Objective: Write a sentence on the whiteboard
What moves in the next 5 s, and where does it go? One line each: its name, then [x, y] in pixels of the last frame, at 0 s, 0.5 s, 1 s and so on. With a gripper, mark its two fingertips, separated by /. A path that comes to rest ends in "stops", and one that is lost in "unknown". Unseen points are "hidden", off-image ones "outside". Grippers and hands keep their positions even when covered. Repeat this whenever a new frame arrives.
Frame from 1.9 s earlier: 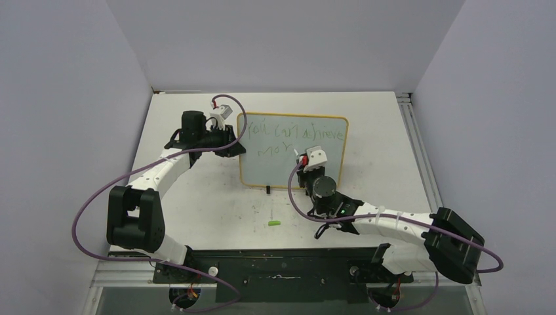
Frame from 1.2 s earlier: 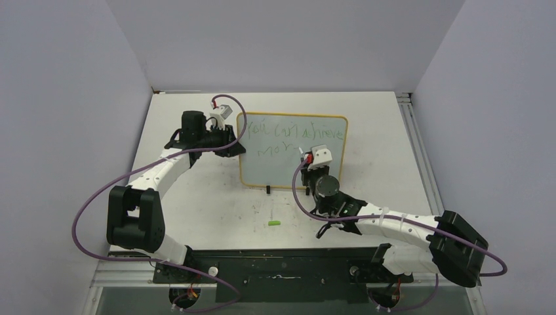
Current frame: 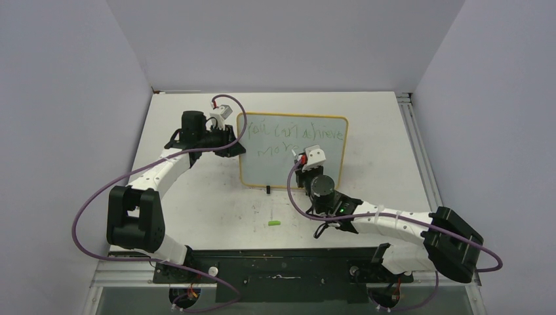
white marker pen: [299, 162] [301, 164] [303, 166] [308, 166] [310, 166] [311, 166] [313, 161] [318, 161] [321, 167] [335, 173] [343, 172]
robot's left gripper: [241, 148]/[245, 150] [241, 149]/[245, 150] [241, 149]/[245, 150] [241, 149]/[245, 150] [242, 149]/[245, 150] [241, 149]/[245, 150] [241, 149]/[245, 150] [235, 146]/[250, 150] [222, 139]/[243, 148] [265, 208]/[281, 223] [266, 221]/[280, 234]
robot's right gripper: [297, 160]/[301, 158] [300, 163]/[303, 162] [301, 164]/[305, 162] [308, 164]/[311, 163] [309, 163]/[313, 163] [310, 163]/[313, 162] [310, 161]/[313, 160] [316, 162]/[320, 161] [320, 163]/[324, 162] [333, 173]/[336, 172] [342, 170]/[346, 170]

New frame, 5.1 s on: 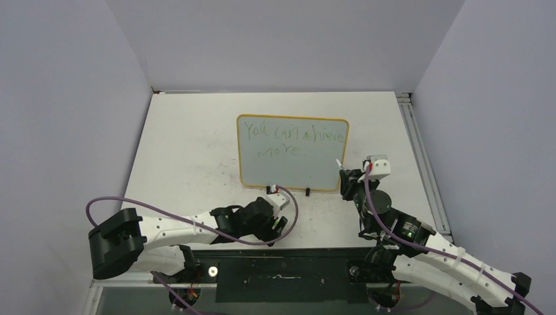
white marker pen: [344, 172] [344, 173] [343, 173] [343, 173] [336, 173] [318, 176] [304, 187] [298, 194] [297, 197] [296, 200] [294, 201]
green marker cap: [275, 224] hidden hidden hidden hidden [273, 187] [270, 200] [268, 206] stops
robot's left gripper: [267, 222]/[280, 234] [269, 221]/[278, 231] [274, 224]/[281, 233] [278, 221]/[284, 229] [277, 224]/[278, 226] [268, 180]/[269, 182] [268, 204]/[269, 206] stops
robot's right gripper: [342, 170]/[346, 170] [340, 172]/[344, 171] [340, 172]/[344, 172] [340, 172]/[344, 172] [338, 173]/[342, 172] [317, 169]/[320, 168] [302, 183]/[303, 181] [296, 192]/[297, 191] [295, 196]/[296, 194] stops

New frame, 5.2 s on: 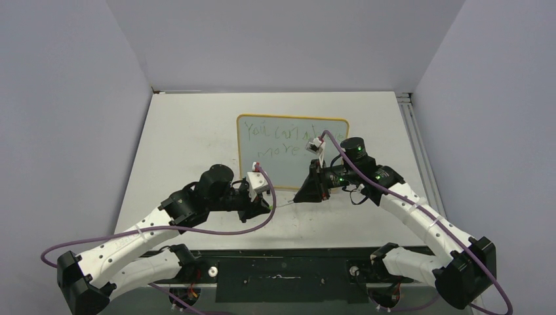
white marker pen: [294, 202] [293, 203] [292, 203] [291, 204] [291, 205] [290, 206] [287, 211] [282, 215] [278, 217] [284, 206] [298, 197]
green marker cap: [268, 207] [269, 208] [270, 209] [270, 210] [271, 211] [271, 212] [269, 218] [265, 223] [261, 224] [267, 210] [281, 196]
robot's left gripper: [269, 207]/[270, 209] [270, 208]/[270, 210] [270, 209]/[270, 210] [270, 209]/[271, 211] [270, 209]/[270, 211] [270, 211]/[271, 212] [267, 216]/[268, 218] [263, 221]/[264, 223] [260, 225]/[261, 227] [255, 189]/[265, 206] [214, 159]/[237, 166]
robot's right gripper: [294, 200]/[295, 198] [294, 200]/[295, 198] [294, 200]/[295, 198] [293, 200]/[294, 198] [293, 201]/[293, 199] [289, 205]/[289, 203] [281, 212]/[281, 209] [276, 217]/[276, 215] [272, 221]/[272, 219] [282, 197]/[284, 195] [291, 205]/[294, 203]

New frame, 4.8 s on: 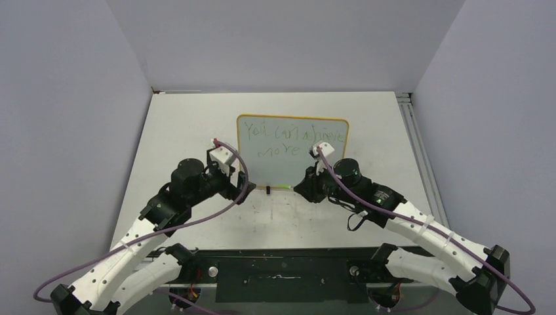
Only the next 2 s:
white marker pen: [300, 187] [294, 217] [292, 224] stops
green marker cap: [283, 187] [277, 216] stops
robot's left gripper: [235, 168]/[255, 183] [196, 153]/[221, 154] [194, 153]/[220, 153] [189, 154]/[215, 153] [167, 155]/[195, 148]
robot's right gripper: [295, 188]/[297, 186] [286, 216]/[289, 214] [285, 214]/[296, 208] [300, 187]/[323, 180] [369, 146]/[395, 154]

